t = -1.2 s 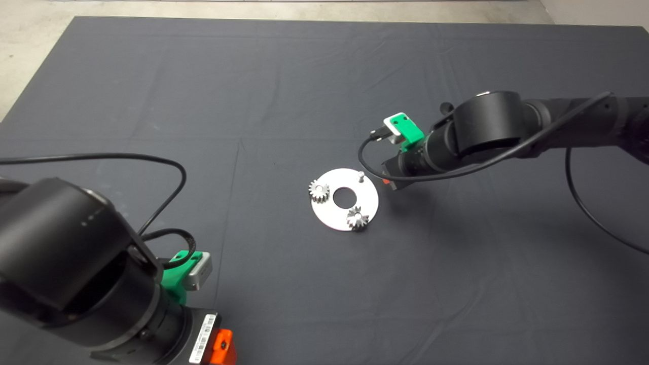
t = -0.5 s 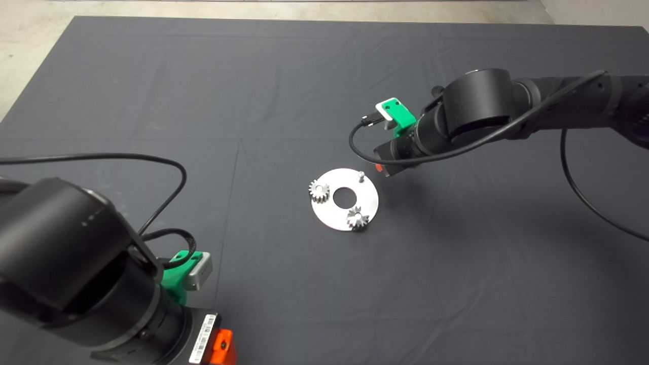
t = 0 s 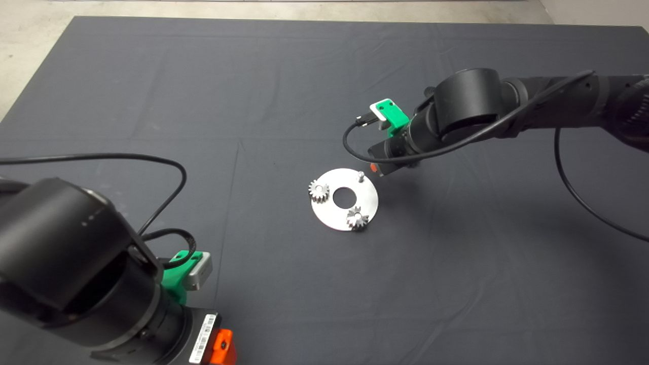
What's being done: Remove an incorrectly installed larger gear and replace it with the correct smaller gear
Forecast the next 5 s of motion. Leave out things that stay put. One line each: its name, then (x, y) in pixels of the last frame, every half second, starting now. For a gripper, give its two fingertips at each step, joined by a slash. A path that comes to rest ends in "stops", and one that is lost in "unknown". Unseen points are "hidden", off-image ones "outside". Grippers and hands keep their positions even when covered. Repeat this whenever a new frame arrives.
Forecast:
robot's right gripper: (376, 166)/(390, 159) (367, 170)/(381, 164) (363, 174)/(376, 167) (361, 175)/(374, 168) (356, 175)/(370, 168) (359, 175)/(372, 169) (360, 175)/(374, 168) (359, 175)/(372, 169) stops

